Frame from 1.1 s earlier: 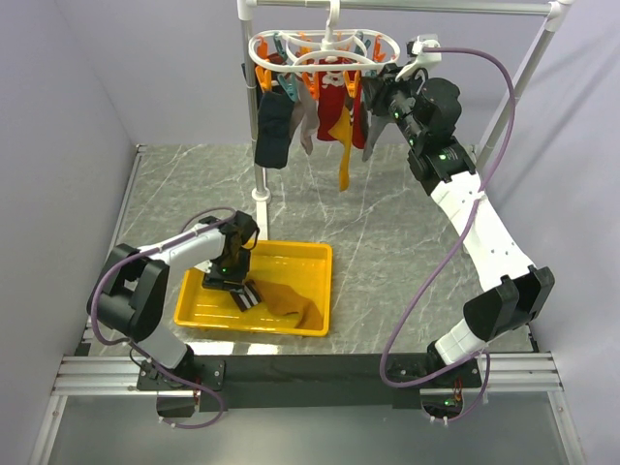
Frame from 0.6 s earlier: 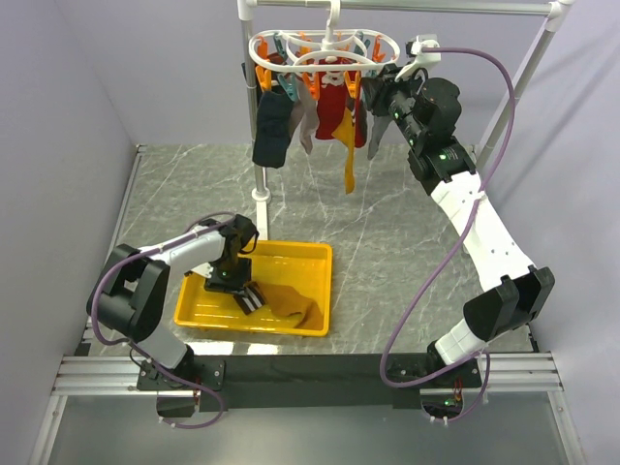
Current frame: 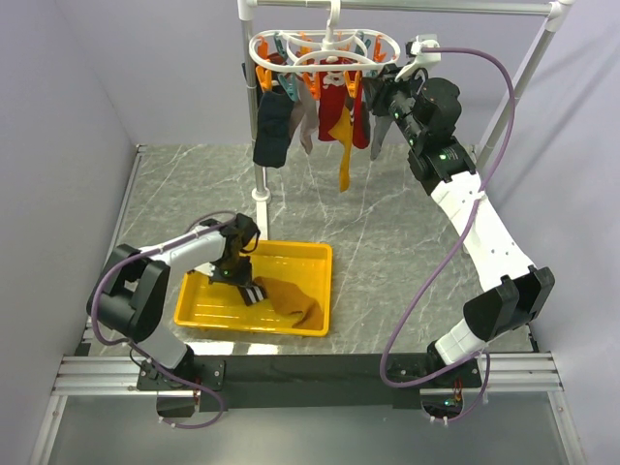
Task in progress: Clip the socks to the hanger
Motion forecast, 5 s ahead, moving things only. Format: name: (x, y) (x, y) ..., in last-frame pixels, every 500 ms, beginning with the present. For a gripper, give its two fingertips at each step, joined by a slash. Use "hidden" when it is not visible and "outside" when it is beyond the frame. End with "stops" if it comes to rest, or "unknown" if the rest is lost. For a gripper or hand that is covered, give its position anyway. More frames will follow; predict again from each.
mustard sock with striped cuff: (282, 299) (258, 250) (292, 236) (345, 191) (361, 164) (361, 148) (357, 139) (356, 135) stops
robot's left gripper: (247, 286)/(247, 286) (249, 209)/(249, 209) (302, 196)/(302, 196) (367, 161)/(367, 161) (372, 130)/(372, 130) (373, 116)/(373, 116) (372, 105)/(372, 105) (377, 107)/(377, 107) (379, 110)/(379, 110) (378, 103)/(378, 103) (378, 101)/(378, 101)
robot's right gripper: (364, 78)/(372, 77) (366, 74)/(374, 73) (367, 69)/(375, 69) (372, 65)/(380, 66) (374, 67)/(382, 68) stops

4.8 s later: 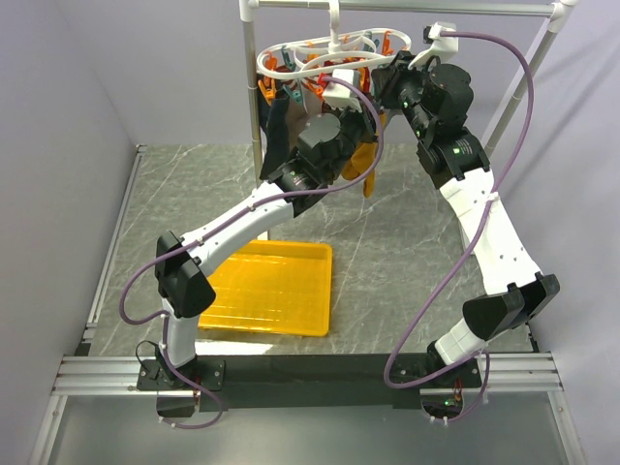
mustard sock with striped cuff: (356, 134) (356, 132) (356, 132) (353, 135) (343, 135) stops
robot's left gripper: (378, 103)/(378, 103) (378, 98)/(378, 98) (379, 99)/(379, 99) (379, 99)/(379, 99) (346, 113)/(373, 116) (230, 177)/(258, 175) (218, 244)/(242, 236) (216, 235)/(242, 229) (213, 221)/(240, 223) (203, 233)/(230, 235) (200, 239)/(227, 239)
robot's right gripper: (375, 71)/(384, 71) (375, 71)/(383, 71) (370, 70)/(388, 71) (370, 73)/(398, 76) (402, 109)/(432, 115) (396, 201)/(421, 205) (386, 243)/(410, 248) (390, 234)/(417, 237) (402, 226)/(433, 227) (409, 231)/(438, 234) (407, 236)/(436, 240)

